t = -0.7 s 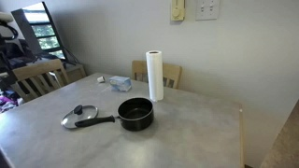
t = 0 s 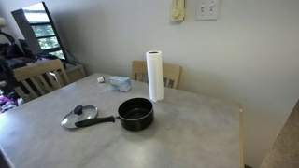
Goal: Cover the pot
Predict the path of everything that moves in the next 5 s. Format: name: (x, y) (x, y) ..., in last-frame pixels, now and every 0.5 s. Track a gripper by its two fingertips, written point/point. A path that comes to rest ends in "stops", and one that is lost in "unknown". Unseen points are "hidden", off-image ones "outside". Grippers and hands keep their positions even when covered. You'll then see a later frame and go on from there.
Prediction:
gripper: (13, 90)/(17, 86) (38, 92)/(33, 87) (48, 91)/(36, 89) (60, 88)/(44, 88) (65, 90)/(45, 92) (74, 100)/(53, 104) (75, 103)/(55, 107) (82, 107)/(63, 113) (91, 108)/(74, 111) (86, 116)/(69, 117) (87, 109)/(70, 110)

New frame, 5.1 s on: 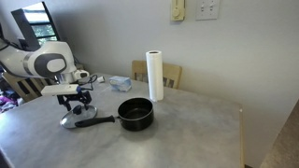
glass lid with black knob: (79, 117) (80, 116) (80, 110) (104, 95) (122, 99) (138, 104) (137, 105) (135, 105) stops
gripper: (87, 109)/(70, 110) (86, 110)/(77, 111) (84, 104)/(77, 105) (108, 87)/(101, 90) (137, 87)/(130, 90) (141, 97)/(134, 100) (140, 99)/(133, 101) (138, 99)/(131, 101) (137, 97)/(130, 99) (135, 100)/(127, 101) (136, 100)/(128, 102)

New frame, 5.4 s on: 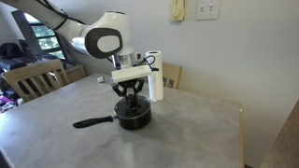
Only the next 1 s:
gripper: (135, 100)/(128, 102) (137, 92)/(122, 98) (138, 77)/(120, 84)

